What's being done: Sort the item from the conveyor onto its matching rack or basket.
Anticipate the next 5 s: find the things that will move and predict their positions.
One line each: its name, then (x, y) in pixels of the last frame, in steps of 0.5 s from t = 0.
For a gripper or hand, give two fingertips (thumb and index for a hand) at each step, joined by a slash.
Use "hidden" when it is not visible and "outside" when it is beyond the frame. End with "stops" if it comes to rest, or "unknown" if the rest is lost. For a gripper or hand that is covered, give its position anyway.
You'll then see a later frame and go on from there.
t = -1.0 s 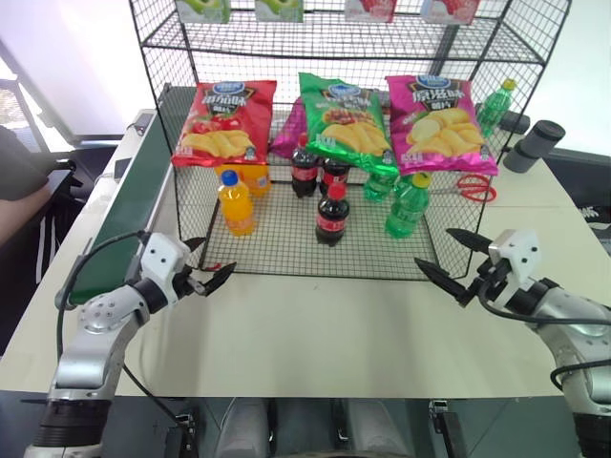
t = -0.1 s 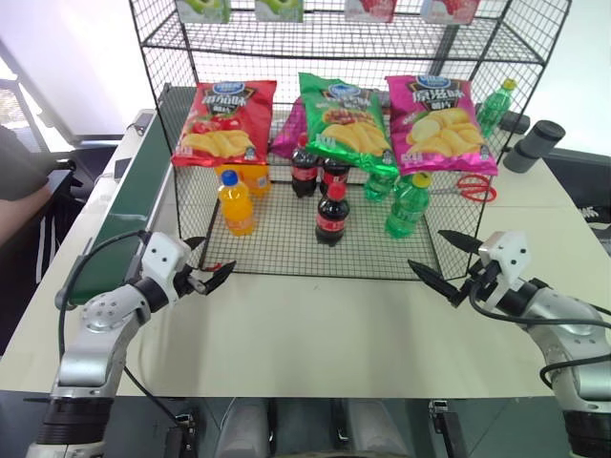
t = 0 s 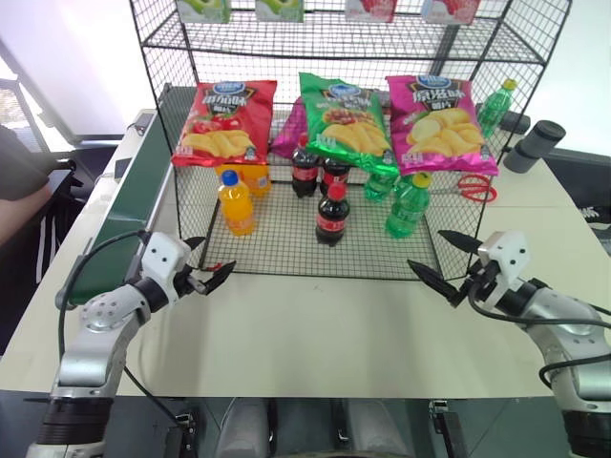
cola bottle with red cap: (332, 215) (332, 215) (332, 215) (305, 195) (237, 144) (169, 94) (156, 78) (152, 90) (142, 106) (132, 123) (120, 145)
left gripper: (206, 238)/(237, 260) (206, 238)/(236, 260) (207, 237)/(239, 259) (202, 232)/(235, 253) (183, 222)/(219, 240) (165, 211)/(203, 228) (88, 216)/(138, 217) (68, 218)/(120, 213) (73, 221)/(123, 216) (79, 227)/(128, 221) (79, 227)/(128, 222)
right gripper: (437, 231)/(407, 260) (432, 231)/(401, 258) (427, 230)/(395, 257) (423, 230)/(392, 258) (417, 227)/(387, 255) (411, 224)/(381, 253) (394, 224)/(367, 253) (371, 230)/(345, 261) (360, 232)/(335, 263) (354, 230)/(329, 263) (350, 231)/(326, 264)
human hand: outside (142, 192)/(159, 186) (297, 198)/(326, 195) (298, 171)/(324, 161) (226, 121)/(246, 112) (154, 71)/(168, 63) (134, 51)/(159, 37) (75, 122)/(94, 106) outside outside outside

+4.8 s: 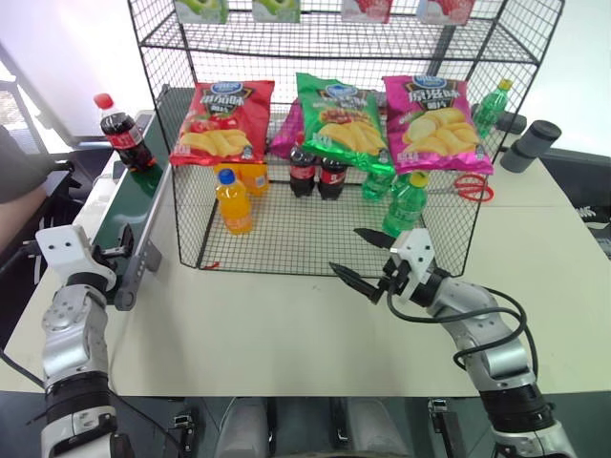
cola bottle with red cap: (126, 135) (112, 158) (96, 192) (82, 217) (110, 204) (193, 209) (294, 240) (339, 249) (346, 237) (338, 223) (332, 213)
left gripper: (79, 228)/(128, 222) (78, 226)/(127, 220) (76, 226)/(128, 221) (73, 227)/(119, 221) (104, 208)/(149, 215) (190, 211)/(222, 235) (297, 238)/(305, 274) (324, 248)/(330, 289) (289, 247)/(306, 283) (272, 241)/(294, 273) (260, 236)/(285, 266)
right gripper: (353, 229)/(328, 262) (346, 234)/(322, 267) (342, 237)/(319, 271) (339, 239)/(316, 274) (340, 238)/(317, 274) (342, 236)/(315, 272) (345, 236)/(310, 270) (347, 231)/(314, 260) (350, 220)/(321, 240) (346, 208)/(314, 222) (347, 198)/(310, 207)

